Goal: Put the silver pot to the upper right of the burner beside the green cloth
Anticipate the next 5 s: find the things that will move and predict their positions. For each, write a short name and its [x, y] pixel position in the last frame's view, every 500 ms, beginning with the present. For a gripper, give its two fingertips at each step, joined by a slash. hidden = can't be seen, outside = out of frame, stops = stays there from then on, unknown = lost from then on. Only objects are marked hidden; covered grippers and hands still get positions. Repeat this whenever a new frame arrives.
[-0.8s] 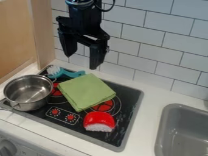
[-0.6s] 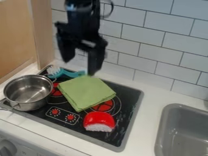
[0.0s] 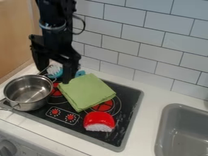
silver pot: [28, 92] [28, 92] [28, 92] [27, 91] [24, 90] [34, 79] [54, 61] [99, 64] [134, 80] [147, 90] [151, 95]
black robot gripper: [41, 71]/[65, 83] [32, 84]/[55, 96] [34, 95]/[50, 105] [35, 99]/[45, 108] [34, 96]/[40, 105] [45, 84]/[51, 92] [65, 67]/[70, 74] [109, 72]/[113, 80] [143, 90]/[146, 99] [154, 100]/[158, 111] [154, 104]/[162, 119]

